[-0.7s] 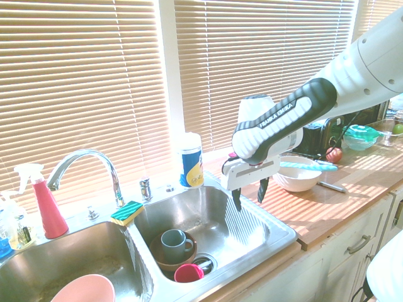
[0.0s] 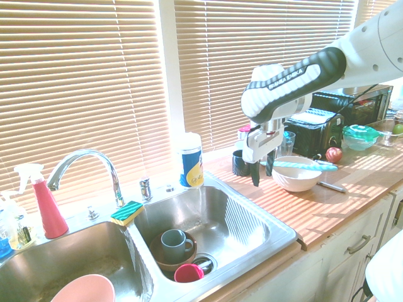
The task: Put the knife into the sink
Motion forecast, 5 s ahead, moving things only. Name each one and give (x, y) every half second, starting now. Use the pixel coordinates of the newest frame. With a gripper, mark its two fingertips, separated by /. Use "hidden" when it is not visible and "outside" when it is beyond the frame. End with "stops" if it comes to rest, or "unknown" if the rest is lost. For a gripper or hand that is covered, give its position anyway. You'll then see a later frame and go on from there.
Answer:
light blue knife: (299, 166) (299, 166) (299, 166) (299, 166) (299, 166) (298, 166) (298, 166) (279, 168) (261, 169) (243, 172) (229, 200)
robot gripper: (256, 186)/(268, 176) (281, 177)/(288, 168) (302, 170)/(305, 161) (304, 175)/(307, 165) (304, 174)/(307, 166) (304, 174)/(306, 167) (304, 174)/(305, 169) (283, 175)/(284, 171) (261, 177)/(263, 173) (240, 181)/(243, 177) (228, 208)/(234, 201)

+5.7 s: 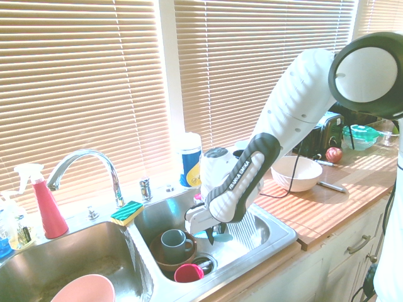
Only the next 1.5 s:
light blue knife: (212, 237) (214, 245) (216, 252) (216, 253)
robot gripper: (212, 245)/(222, 233) (211, 257)/(220, 247) (211, 266)/(220, 259) (210, 267)/(224, 263)

